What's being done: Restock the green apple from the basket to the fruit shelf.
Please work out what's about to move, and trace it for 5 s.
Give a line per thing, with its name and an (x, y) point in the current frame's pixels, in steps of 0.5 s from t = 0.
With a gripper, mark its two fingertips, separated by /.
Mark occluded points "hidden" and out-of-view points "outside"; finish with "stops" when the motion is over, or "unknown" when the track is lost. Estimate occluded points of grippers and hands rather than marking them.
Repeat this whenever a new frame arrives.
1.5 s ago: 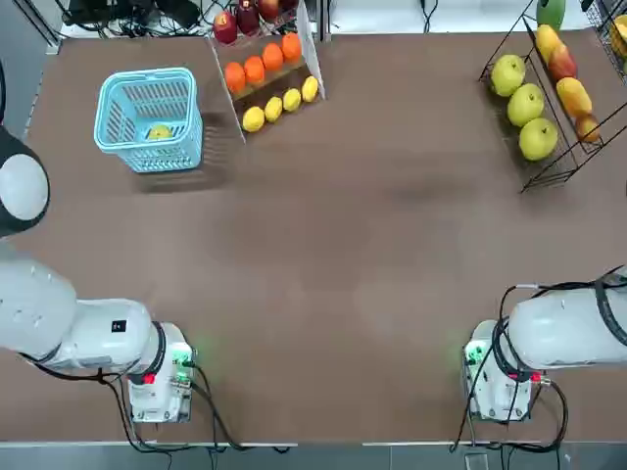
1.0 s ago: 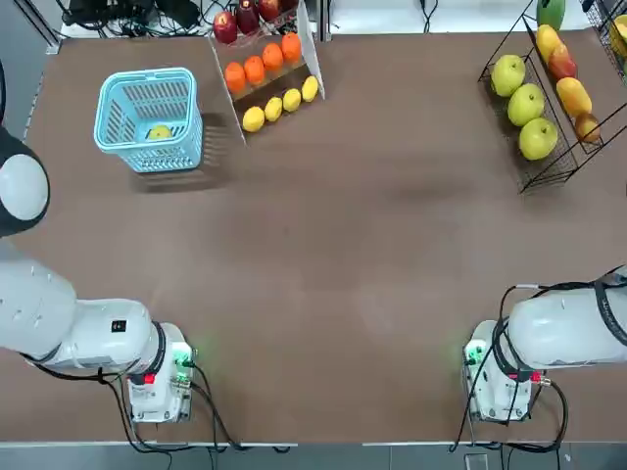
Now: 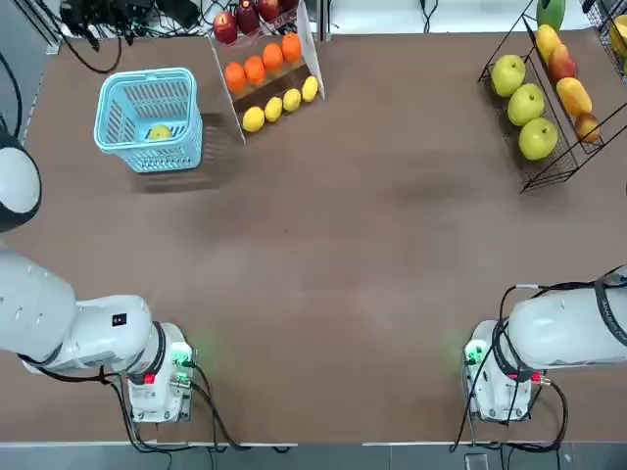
left gripper: (97, 50)/(131, 43) (108, 68)/(140, 62) (119, 87)/(149, 82) (130, 105)/(159, 101) (138, 119)/(164, 115) (144, 129)/(169, 124) (147, 135)/(172, 130) (148, 136)/(174, 132) (150, 138)/(175, 133) (151, 139)/(174, 134) (149, 133)/(173, 129)

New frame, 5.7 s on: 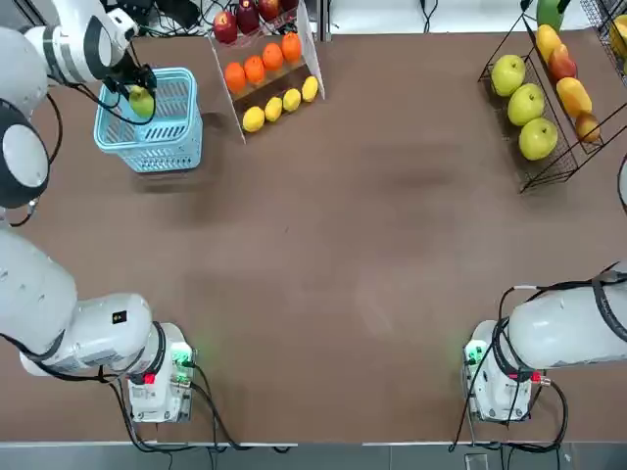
green apple: (142, 102) (147, 90) (153, 77) (198, 70) (243, 50) (283, 43) (324, 43) (355, 48) (367, 57) (379, 68) (381, 63)
left gripper: (128, 101)/(155, 95) (133, 90)/(160, 81) (138, 78)/(165, 68) (184, 77)/(206, 56) (229, 59)/(247, 32) (267, 54)/(287, 23) (307, 57)/(328, 22) (339, 63)/(358, 26) (351, 71)/(370, 36) (362, 81)/(383, 46) (364, 77)/(385, 42)
right gripper: (560, 12)/(523, 9) (536, 12)/(514, 4) (512, 12)/(505, 0) (503, 20)/(500, 2) (488, 27)/(482, 7) (465, 41)/(457, 17) (442, 55)/(432, 27) (423, 68)/(414, 39) (411, 80)/(402, 50) (399, 87)/(391, 56) (395, 87)/(392, 54)

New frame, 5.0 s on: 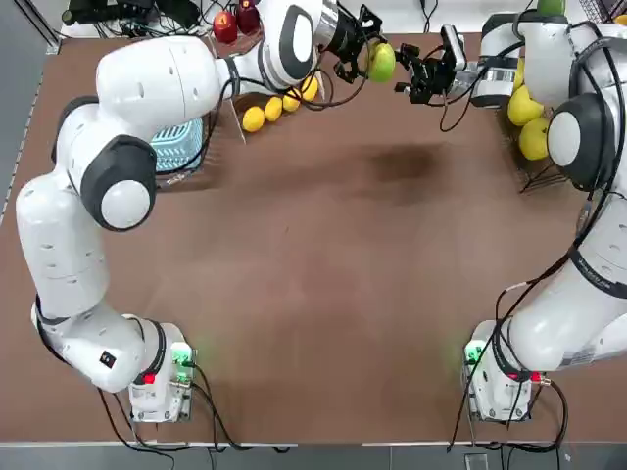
green apple: (381, 63) (385, 66) (386, 68) (385, 67) (385, 65) (401, 52) (416, 32) (428, 17) (444, 13) (461, 14) (479, 14)
left gripper: (364, 77)/(385, 42) (368, 80)/(388, 45) (369, 81)/(389, 46) (366, 82)/(390, 42) (352, 67)/(377, 25) (297, 52)/(323, 21) (220, 50)/(249, 27) (156, 47)/(185, 29) (118, 36)/(148, 28) (102, 28)/(133, 24) (96, 25)/(127, 22)
right gripper: (395, 87)/(392, 54) (390, 83)/(388, 50) (387, 84)/(388, 52) (385, 84)/(388, 52) (386, 83)/(389, 51) (404, 68)/(405, 39) (421, 47)/(422, 19) (432, 30)/(434, 4) (445, 24)/(449, 0) (461, 27)/(465, 1) (478, 24)/(482, 0)

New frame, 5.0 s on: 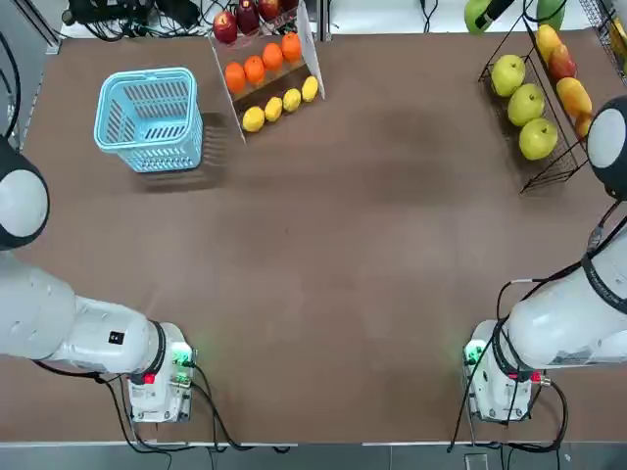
green apple: (479, 14) (491, 10) (503, 7) (515, 3) (568, 0) hidden hidden hidden hidden hidden hidden
right gripper: (478, 24)/(482, 0) (488, 17)/(495, 0) (498, 10)/(509, 0) (508, 3)/(522, 0) outside outside outside outside outside outside outside

